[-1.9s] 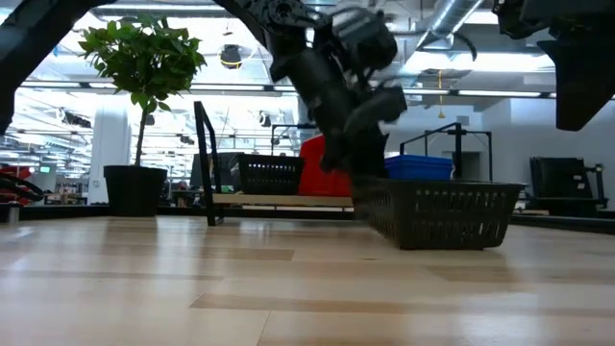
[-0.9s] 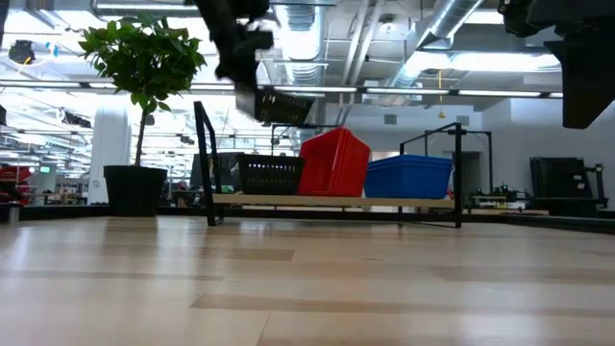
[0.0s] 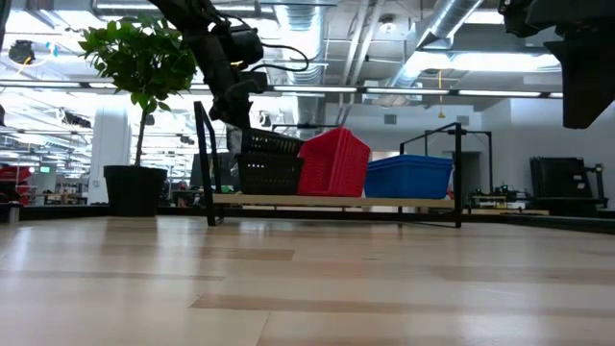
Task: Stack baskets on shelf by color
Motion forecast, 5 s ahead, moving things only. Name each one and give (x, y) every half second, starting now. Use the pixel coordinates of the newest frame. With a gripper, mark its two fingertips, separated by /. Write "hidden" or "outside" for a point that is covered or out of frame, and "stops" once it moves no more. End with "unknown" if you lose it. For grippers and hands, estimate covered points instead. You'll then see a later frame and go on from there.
black plastic basket: (265, 148) (267, 156) (269, 164) (270, 169) (270, 169) (267, 169) (260, 169) (254, 169) (251, 169) (241, 169) (241, 169)
black plastic basket: (270, 175) (270, 175) (270, 175) (270, 175) (270, 175) (267, 175) (260, 174) (254, 174) (251, 174) (241, 175) (241, 175)
stack of red baskets: (333, 164) (333, 164) (333, 164) (333, 164) (333, 164) (334, 163) (335, 159) (335, 151) (333, 130) (332, 157) (336, 166)
robot's left gripper: (250, 143)/(250, 143) (249, 144)/(251, 142) (292, 105)/(291, 105) (331, 119)/(325, 126) (334, 124)/(327, 133) (336, 137)/(329, 146) (338, 143)/(336, 146) (350, 131)/(350, 132) (350, 95)/(350, 95) (358, 138)/(358, 138) (354, 148)/(352, 149)

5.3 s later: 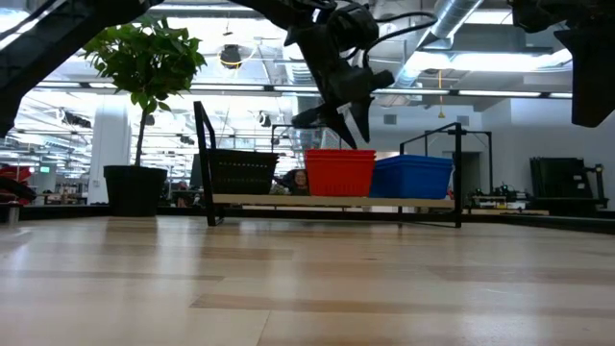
robot's left gripper: (367, 143)/(357, 148) (349, 54)/(347, 59) (231, 1)/(231, 1) (170, 94)/(170, 94) (155, 144)/(155, 144) (160, 152)/(160, 152) (177, 158)/(177, 158) (189, 169)/(189, 169) (196, 168)/(196, 168) (208, 173)/(208, 173) (220, 172)/(220, 172)
robot's right gripper: (578, 125)/(590, 126) (579, 124)/(590, 126) (565, 122)/(576, 123) (561, 122)/(572, 124) (556, 122)/(568, 124) (547, 124)/(559, 126) (547, 124)/(559, 126) (548, 123)/(560, 126) (545, 122)/(557, 126) stops

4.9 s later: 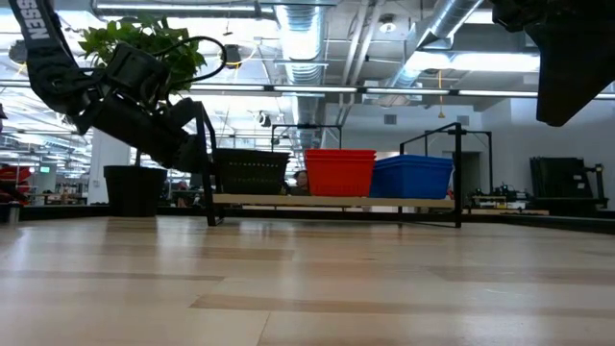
robot's left gripper: (218, 175)/(218, 175) (222, 171)/(222, 171) (213, 188)/(213, 188) (207, 199)/(207, 199) (208, 201)/(208, 201) (208, 201)/(208, 201) (204, 205)/(204, 205) (190, 132)/(190, 132) (167, 50)/(167, 50) (184, 70)/(184, 70) (174, 9)/(174, 9)
robot's right gripper: (542, 122)/(555, 126) (507, 118)/(520, 123) (406, 128)/(419, 130) (373, 145)/(384, 146) (364, 189)/(376, 187) (364, 183)/(376, 181) (361, 147)/(372, 146) (413, 31)/(422, 35) (481, 36)/(487, 45) (499, 41)/(501, 46) (520, 27)/(520, 27)

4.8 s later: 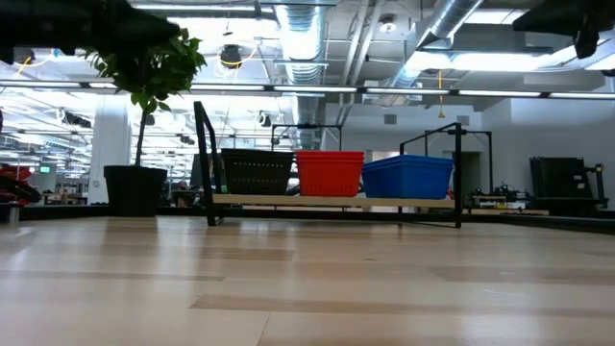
robot's left gripper: (183, 34)/(183, 34) (170, 25)/(170, 25) (177, 71)/(177, 71) (181, 38)/(181, 38) (180, 59)/(180, 59) (166, 91)/(166, 91) (170, 102)/(170, 102) (150, 81)/(150, 81) (158, 91)/(158, 91) (164, 86)/(164, 86) (165, 86)/(165, 86)
robot's right gripper: (513, 20)/(513, 23) (528, 65)/(528, 65) (531, 82)/(531, 83) (523, 32)/(522, 35) outside (558, 8)/(553, 12) (520, 58)/(516, 60) (514, 68)/(510, 71) (499, 78)/(496, 80) stops

